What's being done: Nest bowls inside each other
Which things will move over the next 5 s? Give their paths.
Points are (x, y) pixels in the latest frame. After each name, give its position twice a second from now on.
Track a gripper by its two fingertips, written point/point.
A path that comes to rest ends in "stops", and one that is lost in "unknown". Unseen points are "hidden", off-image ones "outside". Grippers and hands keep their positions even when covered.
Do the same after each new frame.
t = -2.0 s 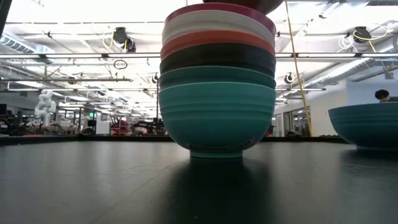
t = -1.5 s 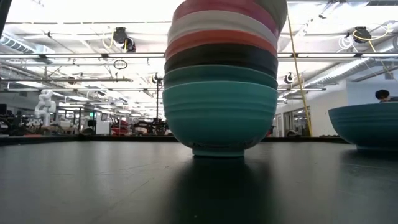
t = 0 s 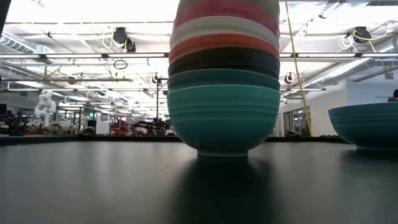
olive green bowl: (228, 30) (228, 30) (228, 30) (228, 30) (228, 30) (228, 30) (228, 30) (228, 29) (229, 23) (231, 17) (236, 27)

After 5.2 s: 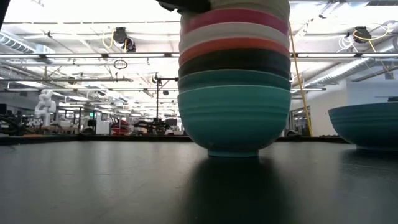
blue bowl: (377, 126) (377, 126) (377, 126) (377, 126) (377, 126) (380, 126) (378, 126) (356, 113) (311, 68) (274, 16) (255, 6)
left gripper: (208, 9)/(211, 12) (198, 2)/(208, 11) outside outside outside outside outside outside outside outside outside
right gripper: outside outside outside (302, 60)/(298, 60) (332, 87)/(327, 83) (353, 102)/(352, 100) (364, 117)/(365, 116) (348, 108)/(347, 105) (305, 58)/(307, 57) (269, 6)/(272, 6) outside

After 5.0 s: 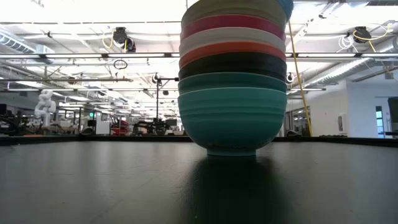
turquoise bowl: (233, 121) (233, 121) (234, 121) (234, 122) (234, 122) (234, 122) (234, 122) (234, 122) (234, 122) (238, 122) (248, 122)
dark teal bowl: (233, 107) (233, 107) (234, 107) (234, 108) (234, 108) (234, 108) (234, 108) (234, 108) (234, 108) (238, 108) (247, 109)
black bowl: (233, 91) (233, 91) (234, 90) (234, 92) (234, 92) (234, 92) (234, 92) (234, 92) (234, 92) (238, 92) (247, 93)
orange bowl: (233, 80) (233, 80) (234, 80) (234, 82) (234, 82) (234, 82) (234, 82) (234, 82) (234, 82) (238, 82) (247, 83)
white bowl: (233, 68) (233, 68) (234, 67) (234, 69) (234, 69) (234, 69) (234, 69) (234, 69) (234, 69) (238, 70) (247, 71)
magenta bowl: (233, 57) (233, 57) (234, 56) (234, 58) (234, 58) (234, 58) (234, 58) (234, 58) (234, 58) (238, 58) (247, 60)
olive green bowl: (233, 42) (234, 42) (236, 42) (235, 44) (235, 44) (235, 44) (235, 44) (235, 44) (235, 44) (239, 45) (248, 48)
blue bowl: (255, 6) (257, 8) (239, 24) (238, 29) (238, 29) (238, 29) (238, 29) (238, 29) (238, 29) (242, 30) (250, 33)

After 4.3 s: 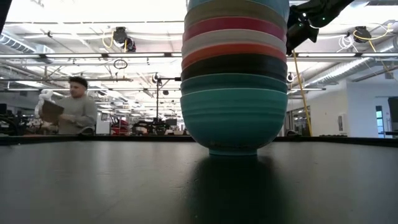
turquoise bowl: (234, 122) (244, 122) (254, 122) (240, 123) stops
dark teal bowl: (234, 108) (243, 109) (253, 109) (240, 111) stops
black bowl: (234, 92) (243, 93) (253, 93) (240, 96) stops
orange bowl: (234, 82) (243, 82) (252, 83) (240, 86) stops
white bowl: (234, 69) (243, 70) (252, 72) (240, 75) stops
magenta bowl: (234, 58) (243, 59) (252, 61) (240, 64) stops
olive green bowl: (235, 44) (244, 47) (253, 49) (240, 54) stops
blue bowl: (238, 29) (247, 32) (255, 35) (243, 43) stops
left gripper: outside outside (226, 6)/(229, 11) (213, 16)/(225, 15) (208, 16)/(228, 12) outside outside outside outside outside outside
right gripper: (278, 61)/(271, 58) (278, 61)/(271, 58) (278, 61)/(271, 58) (278, 61)/(271, 58) (278, 60)/(271, 58) (278, 60)/(271, 58) (277, 59)/(270, 57) (277, 55)/(269, 53) (320, 47)/(314, 41) outside outside

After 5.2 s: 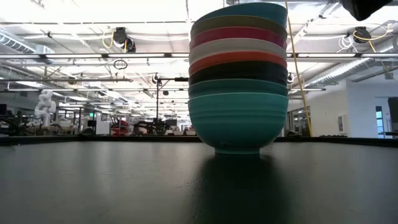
tan bowl: hidden hidden hidden hidden (396, 112) (390, 89) (351, 34) (333, 21) (295, 5) (267, 1) (252, 3)
right gripper: outside outside outside outside outside (397, 70)/(397, 66) (341, 28)/(345, 26) (317, 14)/(322, 12) outside outside outside

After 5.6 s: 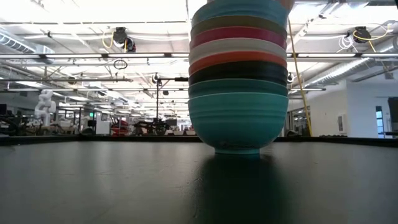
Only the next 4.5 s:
turquoise bowl: (238, 123) (240, 123) (244, 124) (246, 124) stops
dark teal bowl: (238, 110) (240, 111) (244, 112) (246, 112) stops
black bowl: (238, 95) (240, 96) (244, 98) (246, 98) stops
orange bowl: (238, 86) (240, 87) (243, 89) (246, 89) stops
white bowl: (238, 74) (240, 75) (243, 78) (246, 78) stops
magenta bowl: (238, 63) (240, 64) (244, 68) (246, 69) stops
olive green bowl: (239, 54) (240, 55) (244, 58) (246, 59) stops
blue bowl: (240, 40) (242, 41) (245, 45) stops
tan bowl: (250, 10) (246, 17) (248, 23) (249, 28) stops

